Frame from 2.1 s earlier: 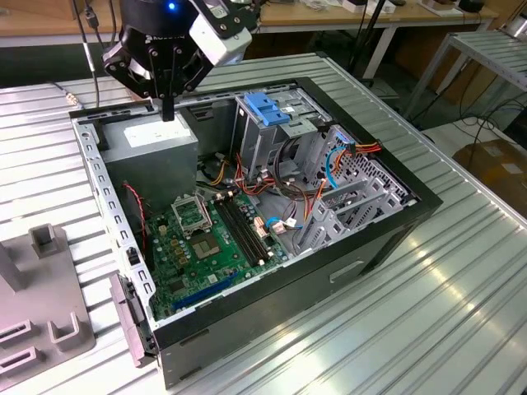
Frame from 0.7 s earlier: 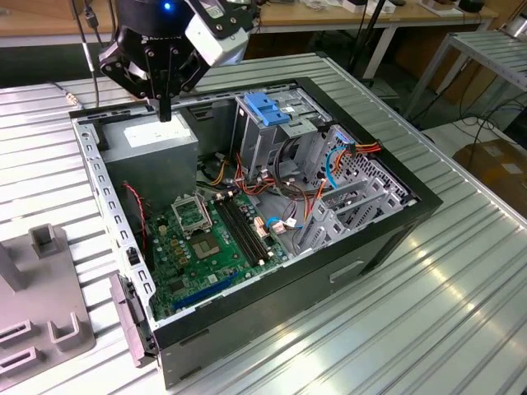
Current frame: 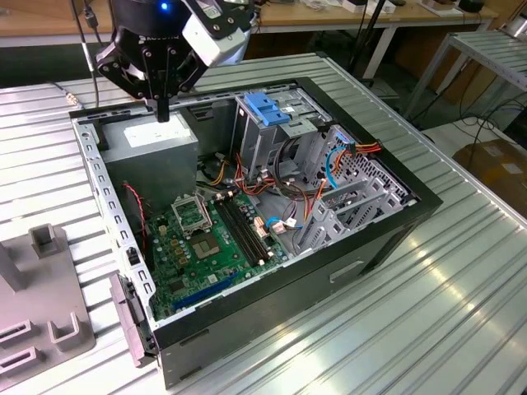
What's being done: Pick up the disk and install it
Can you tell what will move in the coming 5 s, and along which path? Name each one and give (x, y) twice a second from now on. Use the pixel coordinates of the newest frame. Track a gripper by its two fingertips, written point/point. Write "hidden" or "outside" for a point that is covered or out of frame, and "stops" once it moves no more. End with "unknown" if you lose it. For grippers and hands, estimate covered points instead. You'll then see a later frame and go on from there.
gripper: (165, 121)/(164, 121) (163, 121)/(163, 121) (162, 121)/(162, 121) (160, 121)/(160, 122) (159, 122)/(158, 122) (158, 122)/(157, 122) (156, 123)/(155, 123) (154, 123)/(153, 123) (152, 123)/(151, 123) (148, 124)/(148, 124) (144, 124)/(144, 125)

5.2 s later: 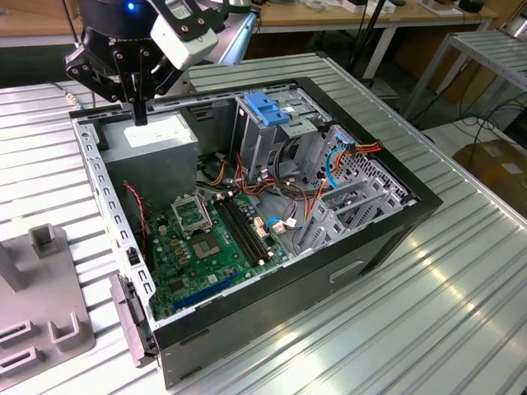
gripper: (143, 124)/(143, 124) (140, 124)/(140, 124) (137, 125)/(136, 125) (134, 125)/(133, 125) (132, 125)/(132, 125) (127, 125)/(127, 125) (122, 125)/(122, 126) (116, 127)/(115, 127) (111, 128)/(110, 128) (105, 129)/(104, 129) (99, 130)/(99, 130)

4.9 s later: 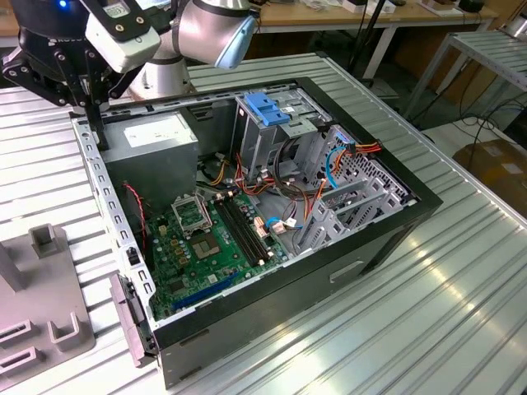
gripper: (100, 130)/(100, 130) (95, 131)/(95, 131) (87, 132)/(87, 132) (82, 133)/(82, 133) (73, 135)/(72, 135) (66, 137)/(65, 137) (56, 138)/(56, 138) (49, 140)/(48, 140) (41, 141)/(40, 141) (33, 143)/(32, 143) (25, 144)/(24, 144)

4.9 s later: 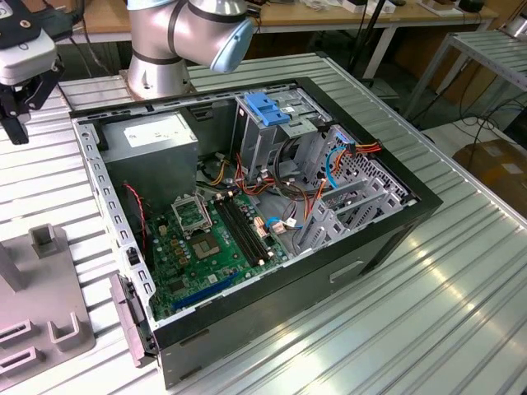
gripper: (26, 144)/(26, 144) (18, 146)/(18, 146) (9, 147)/(8, 148) outside outside outside outside outside outside outside outside

